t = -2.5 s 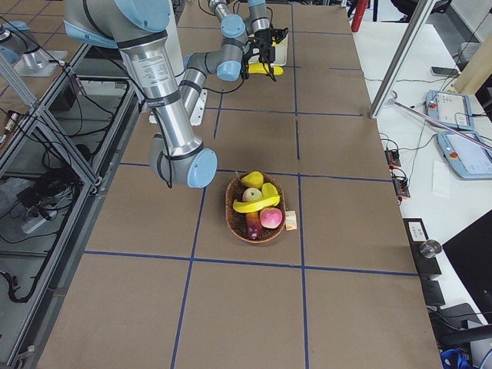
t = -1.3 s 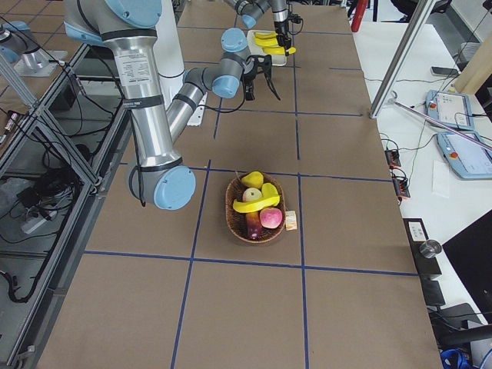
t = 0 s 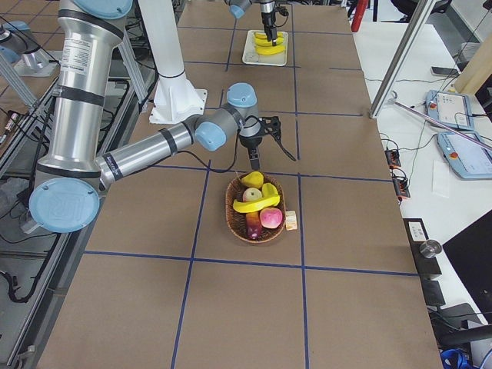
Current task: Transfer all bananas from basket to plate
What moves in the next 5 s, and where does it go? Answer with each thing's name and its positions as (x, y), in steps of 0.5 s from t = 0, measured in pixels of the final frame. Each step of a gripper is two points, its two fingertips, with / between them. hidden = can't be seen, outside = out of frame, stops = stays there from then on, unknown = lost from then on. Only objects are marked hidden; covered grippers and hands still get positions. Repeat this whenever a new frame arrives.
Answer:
yellow banana: (257, 204) (257, 204) (257, 204) (257, 204) (257, 204) (257, 204) (257, 204) (257, 203) (257, 201) (259, 191) (265, 177)
robot's right gripper: (254, 149)/(257, 169) (251, 173)/(256, 193) (251, 187)/(254, 209) (250, 194)/(253, 216) (251, 196)/(254, 217) (251, 198)/(253, 217) (250, 197)/(252, 215) (249, 197)/(251, 214) (250, 194)/(251, 204) (252, 189)/(254, 199) (259, 175)/(261, 186)

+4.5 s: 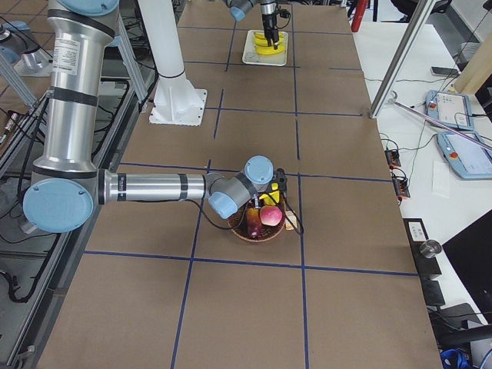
yellow banana: (259, 192) (265, 178) (270, 153) (271, 109) (266, 88) (258, 80) (251, 73) (251, 73) (249, 72) (252, 69) (258, 63)
robot's left gripper: (270, 47)/(276, 50) (270, 47)/(276, 50) (272, 53)/(278, 55) (272, 59)/(278, 56) (271, 62)/(276, 54) (268, 65)/(274, 57) (263, 73)/(269, 66) (260, 76)/(265, 70) (261, 77)/(264, 74) (263, 76)/(266, 73) (272, 69)/(274, 68)
robot's right gripper: (252, 189)/(253, 199) (259, 176)/(260, 187) (275, 140)/(276, 151) (273, 103)/(274, 113) (256, 82)/(257, 90) (249, 73)/(250, 82) (248, 71)/(249, 80) (248, 71)/(249, 79) (247, 70)/(248, 79) (246, 63)/(248, 83) (253, 70)/(254, 90)

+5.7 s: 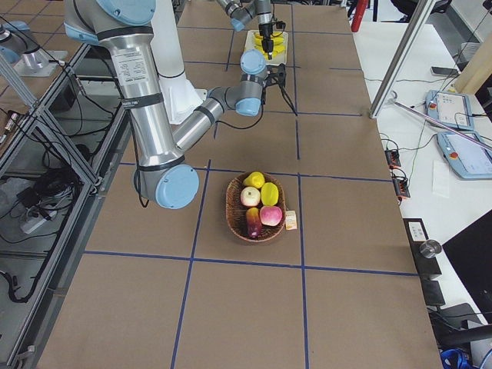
robot's left gripper: (268, 58)/(270, 58) (271, 53)/(273, 54) (271, 53)/(273, 54) (272, 45)/(277, 47) (283, 23)/(286, 25) outside/(289, 3) outside outside stops
robot's right gripper: (263, 79)/(263, 100) (264, 80)/(264, 100) (264, 80)/(265, 100) (268, 83)/(267, 103) (281, 106)/(282, 127) (290, 145)/(296, 164) (289, 179)/(297, 203) (281, 205)/(287, 231) (280, 222)/(283, 249) (273, 243)/(275, 272) (264, 252)/(263, 282)

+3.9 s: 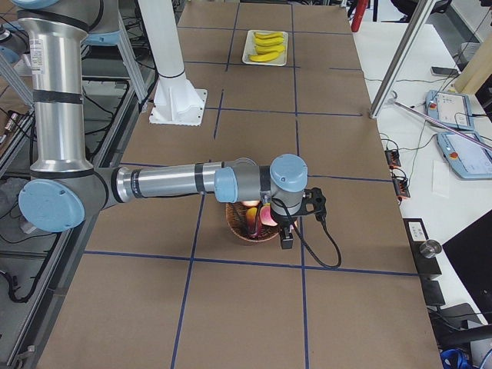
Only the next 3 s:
robot's right gripper: (280, 219)/(284, 246) (276, 239)/(278, 268) (265, 251)/(263, 281) stops

